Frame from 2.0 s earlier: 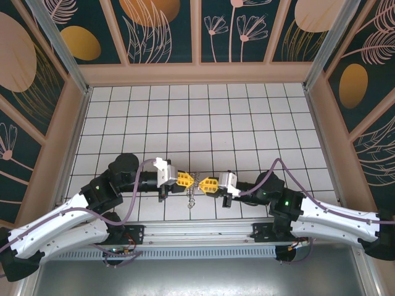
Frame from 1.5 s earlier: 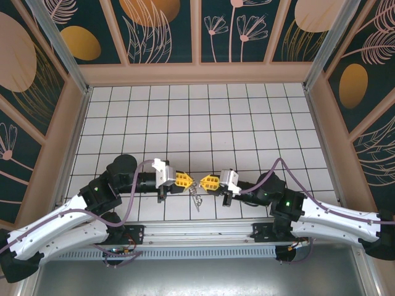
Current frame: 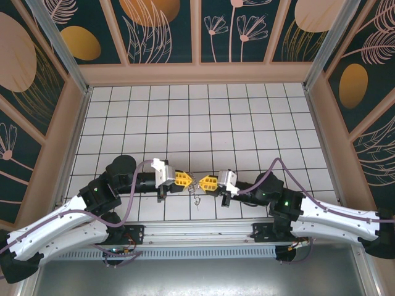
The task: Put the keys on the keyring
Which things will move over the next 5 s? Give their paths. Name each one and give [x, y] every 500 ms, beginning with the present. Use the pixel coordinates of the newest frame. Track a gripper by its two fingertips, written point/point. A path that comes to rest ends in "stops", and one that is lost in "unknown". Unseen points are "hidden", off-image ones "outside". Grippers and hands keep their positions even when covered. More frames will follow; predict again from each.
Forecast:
red-headed key: [198, 184] [197, 183] [197, 183] [197, 184] [197, 184] [196, 185] [196, 186] [196, 187] [197, 187] [196, 190] [195, 193]
robot's right gripper: [200, 183]/[200, 183] [198, 182]/[198, 182] [199, 182]/[199, 182] [199, 182]/[199, 182] [198, 182]/[198, 182] [198, 184]/[198, 183] [197, 186]/[197, 186] [197, 185]/[197, 185] [199, 191]/[200, 187] [206, 179]/[207, 175] [196, 191]/[197, 183]

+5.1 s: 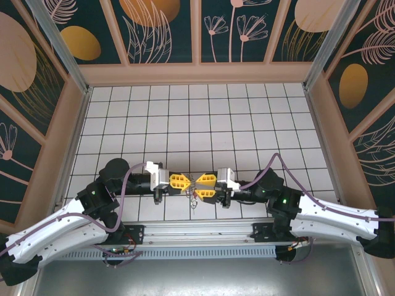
robot's left gripper: [190, 183]/[190, 183] [190, 183]/[190, 184] [191, 183]/[191, 183] [189, 174]/[190, 180] [184, 170]/[186, 177] [185, 172]/[187, 177] [185, 173]/[186, 178] [185, 174]/[185, 176] [183, 176]/[185, 180] [186, 177]/[187, 183] [189, 178]/[190, 184]
robot's right gripper: [196, 191]/[197, 182] [193, 188]/[194, 181] [194, 183]/[194, 183] [192, 180]/[192, 180] [191, 176]/[191, 176] [189, 178]/[189, 178] [191, 177]/[191, 177] [190, 179]/[190, 179] [191, 178]/[191, 178] [191, 181]/[191, 180] [191, 182]/[191, 182]

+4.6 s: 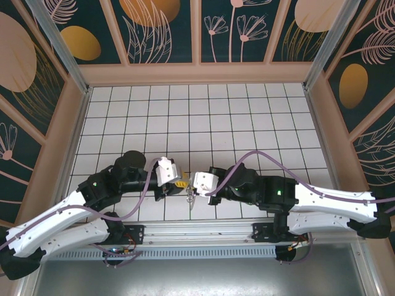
metal keyring holder with rings: [189, 191] [191, 192] [192, 192] [191, 190] [190, 188] [189, 186] [188, 184] [187, 184] [186, 185] [186, 186] [187, 189]
robot's left gripper: [187, 177]/[188, 183] [189, 178]/[190, 185] [192, 183]/[192, 183] [187, 180]/[187, 181] [185, 177]/[185, 177] [183, 175]/[183, 175] [183, 177]/[183, 178] [185, 177]/[185, 178] [185, 178]/[185, 179] [184, 179]/[184, 180] [188, 184]/[188, 185]
robot's right gripper: [191, 181]/[191, 181] [191, 183]/[191, 183] [191, 182]/[191, 182] [194, 183]/[194, 183] [195, 184]/[195, 184] [195, 185]/[195, 185] [197, 186]/[197, 186] [194, 188]/[194, 188] [187, 197]/[187, 196] [195, 197]/[196, 191] [197, 181]/[201, 172]

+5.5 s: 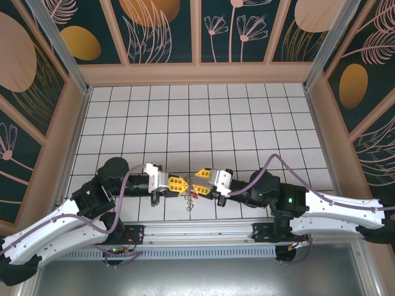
robot's right gripper: [194, 185]/[196, 176] [195, 190]/[197, 181] [191, 194]/[192, 185] [191, 192]/[193, 185] [192, 191]/[193, 184] [193, 185]/[193, 185] [192, 184]/[192, 184] [191, 187]/[193, 179] [192, 185]/[192, 181] [192, 183]/[193, 183] [189, 190]/[190, 185]

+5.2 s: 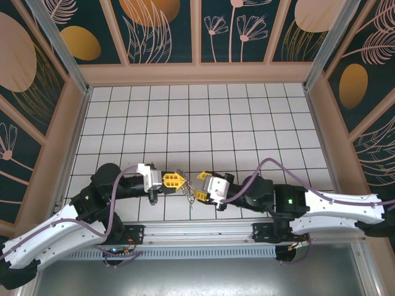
metal keyring holder with rings: [186, 187] [191, 191] [191, 189] [189, 186] [189, 183] [190, 185] [191, 186] [192, 186] [194, 186] stops
robot's left gripper: [185, 180]/[185, 181] [188, 183]/[188, 184] [190, 185]/[190, 185] [191, 184]/[191, 185] [189, 180]/[190, 182] [191, 181]/[191, 182] [191, 183]/[191, 184] [193, 179]/[193, 180] [195, 181]/[195, 182] [194, 187]/[194, 188] [194, 181]/[194, 185]
robot's right gripper: [195, 190]/[198, 178] [196, 187]/[199, 176] [193, 186]/[195, 178] [192, 184]/[192, 184] [192, 181]/[192, 181] [193, 182]/[193, 181] [193, 186]/[194, 184] [194, 180]/[194, 180] [196, 182]/[196, 182] [196, 189]/[196, 188] [194, 183]/[194, 183]

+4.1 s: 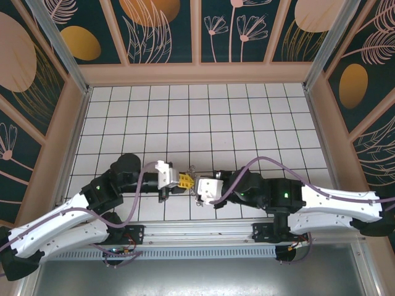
metal keyring holder with rings: [194, 186] [196, 186] [197, 186] [196, 187] [191, 189] [190, 192] [193, 183] [191, 185] [189, 187] stops
robot's right gripper: [196, 183]/[196, 183] [196, 189]/[196, 189] [194, 181]/[194, 181] [196, 182]/[196, 181] [194, 187]/[194, 183] [192, 188]/[193, 182] [193, 183]/[193, 183] [194, 182]/[194, 182] [191, 187]/[192, 180] stops

